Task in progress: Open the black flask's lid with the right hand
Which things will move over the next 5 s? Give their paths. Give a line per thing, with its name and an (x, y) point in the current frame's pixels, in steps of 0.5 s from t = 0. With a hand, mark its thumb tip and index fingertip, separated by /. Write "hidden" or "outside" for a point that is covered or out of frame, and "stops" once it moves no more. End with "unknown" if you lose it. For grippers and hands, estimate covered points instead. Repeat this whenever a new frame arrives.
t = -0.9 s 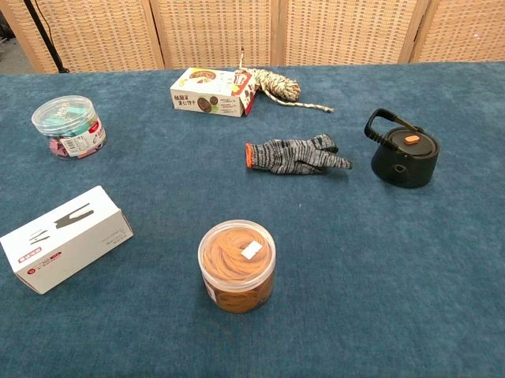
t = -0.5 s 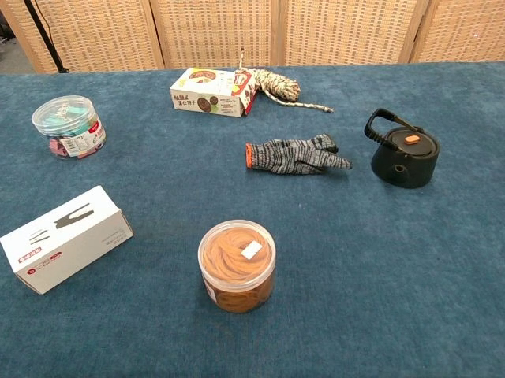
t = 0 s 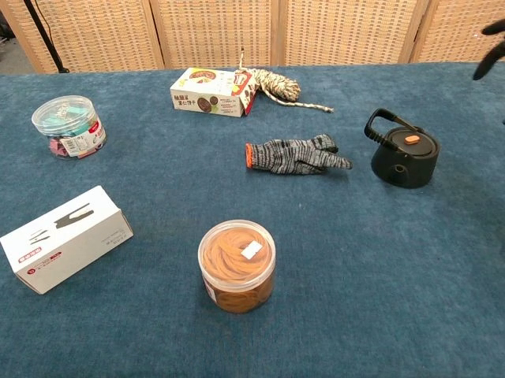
black flask lid with orange tab: (412, 143) (412, 143) (412, 143) (412, 143) (412, 143) (412, 143) (411, 143) (415, 139) (425, 124) (470, 139) (490, 189)
white and black robot hand: (503, 122)/(476, 78) (444, 128)/(423, 104) (408, 137)/(391, 124) (414, 146)/(397, 130) (417, 152)/(402, 135) (414, 151)/(405, 137) (411, 150)/(403, 137) (414, 145)/(408, 133) (427, 125)/(422, 114) (476, 140)/(469, 129) (503, 180)/(484, 158)

